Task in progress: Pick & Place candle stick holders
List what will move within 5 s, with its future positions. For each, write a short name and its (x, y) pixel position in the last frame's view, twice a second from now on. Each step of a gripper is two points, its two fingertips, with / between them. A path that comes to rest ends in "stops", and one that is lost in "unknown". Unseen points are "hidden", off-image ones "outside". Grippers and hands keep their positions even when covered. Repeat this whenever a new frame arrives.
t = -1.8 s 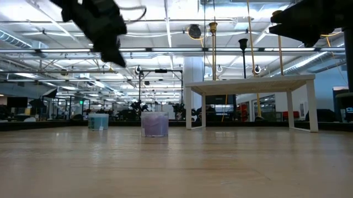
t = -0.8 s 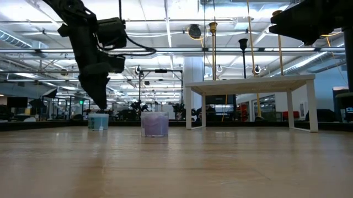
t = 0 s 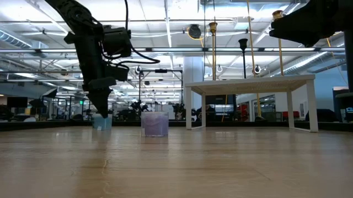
blue candle in glass jar: (102, 122) (135, 95) (187, 54) (206, 66) (205, 73) (212, 74) stops
robot's left gripper: (106, 117)/(106, 117) (136, 87)/(136, 87) (190, 36)/(190, 36) (208, 60)/(208, 60) (205, 66)/(205, 66) (212, 65)/(212, 64) (206, 61)/(209, 61) (169, 32)/(170, 29) (154, 44)/(152, 41) (156, 105)/(153, 103) (151, 114)/(149, 112)
robot's right gripper: (272, 24)/(271, 31) (271, 21)/(271, 29) (271, 19)/(271, 27) (273, 29)/(272, 35) (273, 33)/(272, 38) (274, 39)/(273, 42) (274, 35)/(273, 39) (276, 32)/(270, 40) (258, 30)/(252, 40) (260, 38)/(253, 48) (249, 48)/(246, 58)

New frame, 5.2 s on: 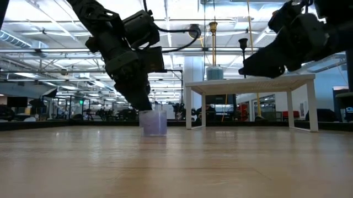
purple candle in glass jar: (153, 123) (174, 102) (199, 70) (204, 64) (205, 63) (209, 62) (221, 61) (233, 59) (249, 57) (249, 70) (247, 73)
robot's left gripper: (152, 118)/(151, 116) (171, 105)/(171, 105) (203, 63)/(203, 63) (203, 63)/(203, 63) (205, 61)/(205, 61) (206, 59)/(206, 59) (207, 59)/(207, 56) (189, 39)/(190, 36) (166, 27)/(167, 25) (163, 30)/(164, 29) (159, 29)/(160, 28)
robot's right gripper: (245, 57)/(243, 67) (232, 67)/(229, 77) (207, 72)/(207, 81) (205, 63)/(204, 74) (203, 55)/(202, 66) (204, 58)/(202, 67) (204, 63)/(203, 71) (217, 58)/(217, 64) (239, 57)/(243, 59) (241, 72)/(246, 74) (238, 66)/(243, 68)

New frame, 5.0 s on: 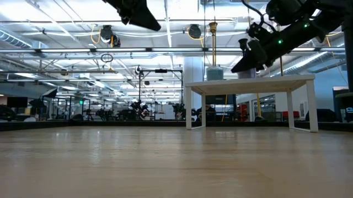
yellow candle in glass jar: hidden hidden hidden hidden hidden hidden hidden (340, 117) (304, 100) (276, 76) (276, 61)
robot's left gripper: (159, 29)/(160, 28) (153, 16)/(154, 14) (150, 2)/outside (150, 2)/outside (151, 1)/outside outside stops
robot's right gripper: (238, 66)/(243, 68) (247, 31)/(245, 39) (325, 3)/(291, 24) outside/(352, 34) outside outside outside (349, 104)/(310, 110) (281, 94)/(267, 99) (261, 63)/(253, 72) (265, 45)/(261, 52)

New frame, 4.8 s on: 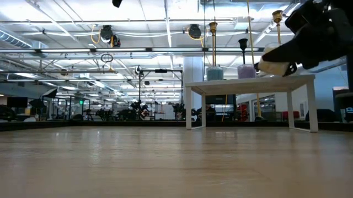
yellow candle in glass jar: (275, 60) (278, 63) (281, 66) (283, 69) stops
robot's left gripper: outside outside outside outside outside outside (94, 20)/(93, 17) (85, 29)/(81, 26) (81, 42)/(77, 40) (83, 48)/(79, 46) (82, 48)/(78, 46)
robot's right gripper: (262, 51)/(257, 59) (267, 46)/(269, 49) (272, 62)/(278, 63) (272, 67)/(278, 68) (266, 33)/(273, 37) outside (277, 13)/(276, 14) (286, 20)/(281, 24) (290, 25)/(283, 30) (289, 36)/(283, 39) (288, 31)/(282, 33)

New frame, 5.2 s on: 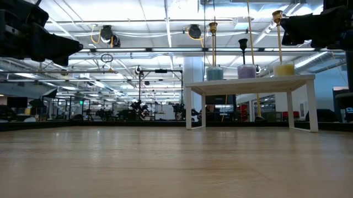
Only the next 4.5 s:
robot's right gripper: (288, 31)/(282, 33) (288, 31)/(282, 33) (288, 34)/(282, 37) (288, 40)/(283, 43) (284, 49)/(279, 52) (283, 46)/(279, 49) (280, 48)/(277, 51) stops

